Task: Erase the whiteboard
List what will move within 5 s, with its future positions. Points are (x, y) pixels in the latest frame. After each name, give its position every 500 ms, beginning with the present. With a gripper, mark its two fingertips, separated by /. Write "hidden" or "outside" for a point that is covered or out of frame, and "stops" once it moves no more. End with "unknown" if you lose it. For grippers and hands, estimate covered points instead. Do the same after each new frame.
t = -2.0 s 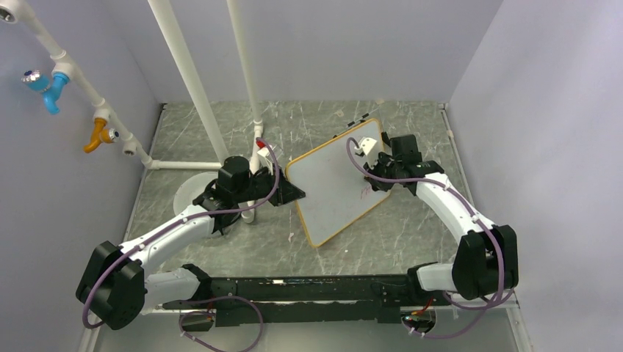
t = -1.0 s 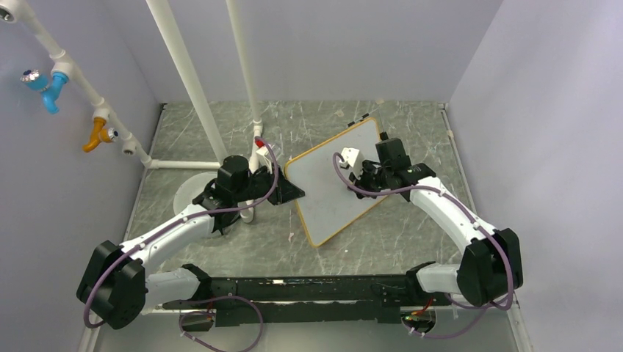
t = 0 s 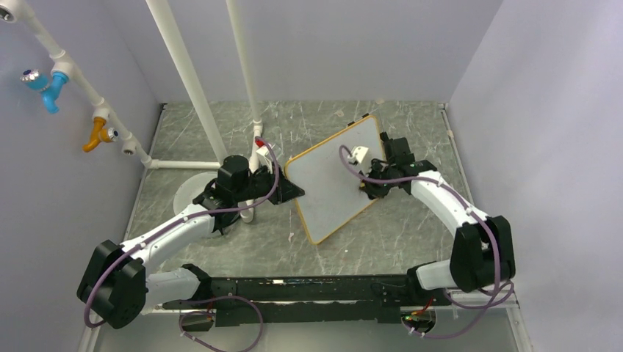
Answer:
yellow and black bone-shaped eraser: (368, 191) (367, 186) (372, 174) (368, 183) (365, 190) (362, 193) (369, 181) (365, 203) (364, 186) (370, 177) (374, 198)
robot's right gripper: (367, 190)/(367, 189) (361, 198)/(361, 197) (373, 170)/(373, 170) (365, 186)/(365, 185) (367, 184)/(367, 183) (362, 204)/(363, 204) (367, 183)/(368, 182) (363, 202)/(363, 201) (366, 197)/(367, 196) (369, 176)/(369, 175) (373, 201)/(373, 200)

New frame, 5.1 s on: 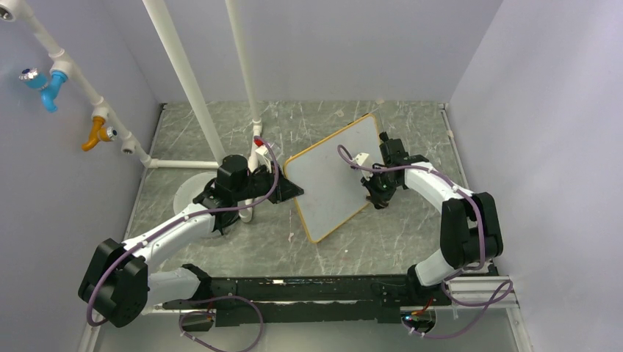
yellow and black bone-shaped eraser: (375, 200) (373, 194) (370, 190) (371, 179) (379, 191) (380, 202) (380, 203) (381, 201) (382, 199) (382, 179) (383, 174)
robot's right gripper: (373, 200)/(373, 200) (369, 185)/(370, 184) (369, 191)/(370, 191) (364, 195)/(365, 195) (383, 174)/(383, 173) (378, 208)/(379, 207) (377, 179)/(378, 179) (378, 202)/(379, 201) (380, 196)/(380, 195) (381, 173)/(382, 173) (384, 205)/(384, 204)

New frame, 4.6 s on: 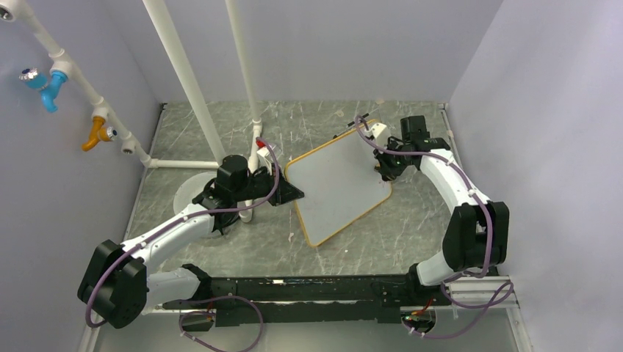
yellow and black bone-shaped eraser: (383, 172) (384, 175) (385, 182) (389, 192) (389, 181) (389, 177) (390, 172) (389, 184) (374, 185) (372, 173) (362, 187)
robot's right gripper: (382, 172)/(382, 171) (384, 197)/(384, 197) (385, 187)/(385, 187) (386, 173)/(387, 173) (387, 198)/(388, 197) (388, 171)/(388, 170) (389, 199)/(389, 199) (386, 166)/(386, 165) (379, 186)/(379, 185) (361, 178)/(361, 178) (359, 183)/(359, 183)

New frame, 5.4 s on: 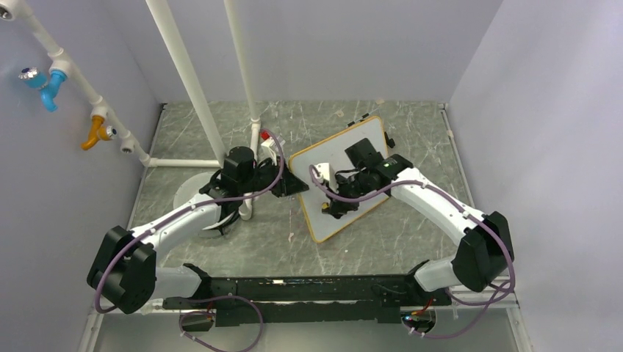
yellow-framed whiteboard: (343, 178) (342, 173) (342, 173) (343, 174) (343, 174) (344, 174) (343, 166) (347, 146) (353, 120) (354, 108) (356, 110)
yellow and black bone-shaped eraser: (331, 209) (326, 194) (346, 179) (382, 170) (381, 169) (379, 167) (380, 204) (379, 229) (377, 236) stops
white pipe frame with taps: (163, 98) (164, 97) (165, 97) (165, 97) (165, 97) (165, 97) (165, 97) (165, 97) (169, 97) (174, 96) (176, 95)
robot's left gripper: (306, 185)/(307, 185) (307, 181)/(307, 181) (306, 181)/(307, 181) (307, 182)/(308, 182) (307, 179)/(307, 179) (308, 181)/(308, 181) (307, 176)/(307, 176) (307, 159)/(308, 160) (317, 130)/(318, 130) (321, 121)/(322, 122) (326, 122)/(327, 123)
robot's right gripper: (330, 211)/(329, 210) (335, 177)/(335, 176) (313, 200)/(313, 199) (381, 168)/(382, 168) (330, 209)/(330, 208) (375, 168)/(376, 168) (371, 206)/(371, 204) (380, 237)/(383, 220) (376, 235)/(380, 210) (391, 211)/(405, 192) (393, 208)/(408, 190)

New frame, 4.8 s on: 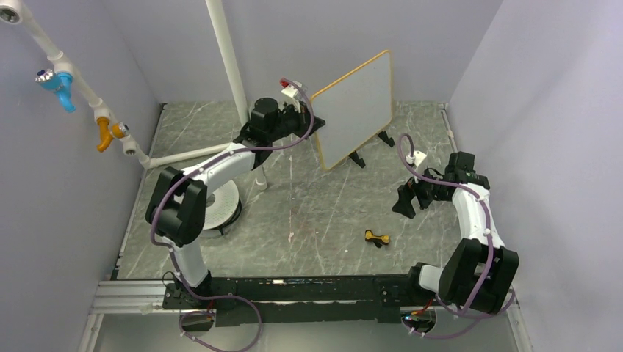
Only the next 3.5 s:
yellow-framed whiteboard: (353, 109) (358, 112) (361, 119) (358, 124) (356, 128) stops
robot's left gripper: (323, 120)/(323, 121) (328, 123)/(329, 123) (329, 128)/(330, 129) (326, 125)/(332, 128) (318, 118)/(328, 124) (306, 113)/(324, 123) (304, 142)/(323, 161) (267, 163)/(287, 184)
robot's right gripper: (393, 208)/(408, 190) (393, 208)/(408, 190) (393, 208)/(408, 190) (393, 208)/(408, 191) (393, 208)/(407, 191) (393, 206)/(409, 189) (405, 169)/(429, 156) (420, 144)/(451, 140)

